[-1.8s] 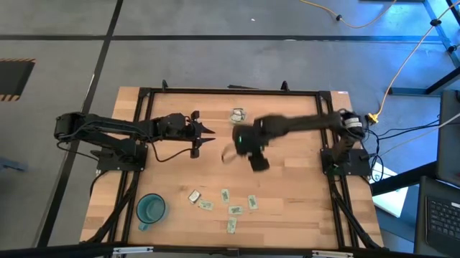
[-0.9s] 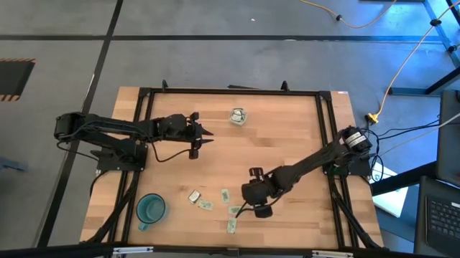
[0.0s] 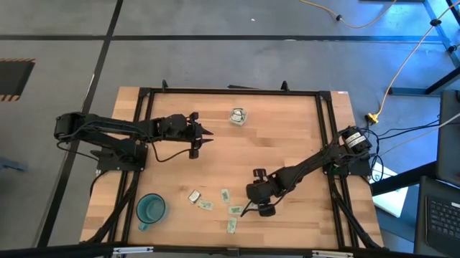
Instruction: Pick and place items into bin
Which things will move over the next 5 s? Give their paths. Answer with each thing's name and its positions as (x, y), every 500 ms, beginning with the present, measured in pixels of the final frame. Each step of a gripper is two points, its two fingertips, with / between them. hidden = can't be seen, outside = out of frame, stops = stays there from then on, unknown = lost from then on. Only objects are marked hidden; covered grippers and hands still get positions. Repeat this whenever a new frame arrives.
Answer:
pale green packet: (252, 202) (252, 202) hidden hidden hidden hidden hidden hidden hidden (238, 115) (238, 115)
robot's left gripper: (213, 135)/(213, 139) (213, 131)/(213, 136) (213, 131)/(213, 136) (213, 132)/(213, 136) (211, 133)/(211, 138) (211, 133)/(211, 138) (211, 133)/(211, 138) (211, 133)/(211, 138) (211, 134)/(211, 139) (205, 156)/(204, 161) (194, 180)/(193, 184)
robot's right gripper: (254, 199)/(253, 193) (255, 198)/(254, 196) (253, 196)/(253, 196) (253, 187)/(253, 187) (241, 135)/(241, 135) (240, 114)/(240, 114) (238, 112)/(238, 112) (237, 112)/(237, 112) (241, 111)/(241, 109) (253, 130)/(254, 128) (253, 128)/(254, 125)

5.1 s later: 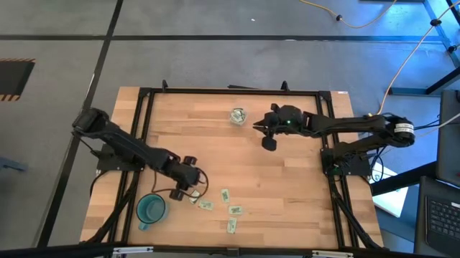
pale packet with dark edges: (194, 196) (194, 196) (196, 192) (215, 159) (234, 115) stops
robot's left gripper: (195, 182)/(193, 186) (197, 189)/(195, 193) (195, 191)/(194, 191) (217, 153)/(217, 154) (237, 112)/(237, 112) (237, 109)/(237, 109) (233, 104)/(234, 108) (221, 153)/(220, 157) (211, 189)/(209, 193) (204, 199)/(202, 203) (202, 201)/(202, 202)
robot's right gripper: (253, 128)/(253, 125) (252, 132)/(252, 130) (252, 132)/(252, 130) (252, 132)/(252, 130) (256, 136)/(257, 133) (257, 136)/(258, 134) (258, 137)/(259, 134) (262, 139)/(263, 137) (263, 143)/(264, 141) (262, 145)/(263, 143) (260, 149)/(261, 147)

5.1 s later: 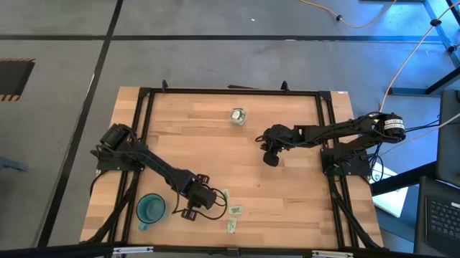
pale green packet: (206, 205) (219, 166) (234, 113) (238, 115) (238, 115) (238, 115) (238, 115) (238, 115) (238, 115) hidden hidden
pale green packet: (225, 196) (225, 196) (225, 196) (225, 196) (225, 196) (225, 196) (225, 196) (225, 196) (226, 191) (230, 165) (235, 139)
robot's left gripper: (202, 201)/(202, 202) (216, 164)/(216, 164) (230, 113)/(230, 113) (236, 114)/(236, 115) (231, 112)/(232, 115) (226, 156)/(223, 160) (228, 182)/(225, 185) (228, 186)/(225, 190) (226, 189)/(224, 192) (223, 189)/(222, 189) (231, 146)/(231, 146)

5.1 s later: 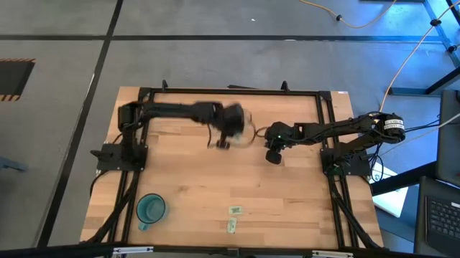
pale green packet: (236, 134) (237, 122) (238, 115) stops
robot's left gripper: (235, 134)/(235, 134) (236, 114)/(236, 114) (234, 108)/(234, 111) (240, 111)/(239, 115) (231, 137)/(230, 141) (216, 143)/(216, 147) (202, 142)/(201, 146) stops
robot's right gripper: (265, 147)/(265, 145) (265, 147)/(265, 145) (264, 147)/(265, 145) (265, 147)/(265, 145) (265, 147)/(265, 145) (252, 145)/(252, 142) (241, 163)/(241, 160) (236, 202)/(235, 199) (238, 208)/(238, 205) (240, 209)/(239, 207) (241, 204)/(241, 201)

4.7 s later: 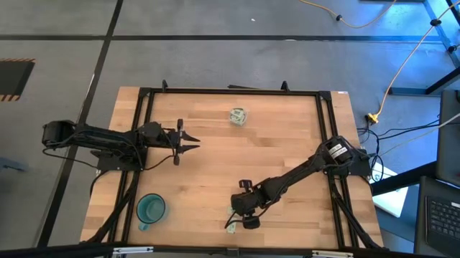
robot's right gripper: (240, 209)/(240, 206) (241, 200)/(240, 198) (242, 181)/(242, 181) (240, 182)/(240, 180) (238, 185)/(239, 181) (238, 190)/(239, 186) (240, 189)/(240, 186) (241, 187)/(241, 187) (243, 145)/(243, 145) (241, 113)/(241, 113) (243, 116)/(243, 116)

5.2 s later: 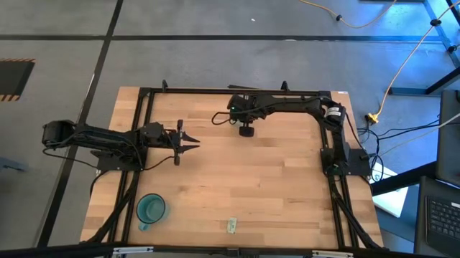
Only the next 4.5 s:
robot's right gripper: (244, 117)/(244, 117) (242, 118)/(243, 114) (238, 139)/(238, 135) (230, 193)/(230, 188) (228, 223)/(228, 218) (230, 224)/(231, 219) (232, 221)/(232, 220) (241, 223)/(240, 217) (241, 218)/(241, 217) (238, 189)/(238, 189)

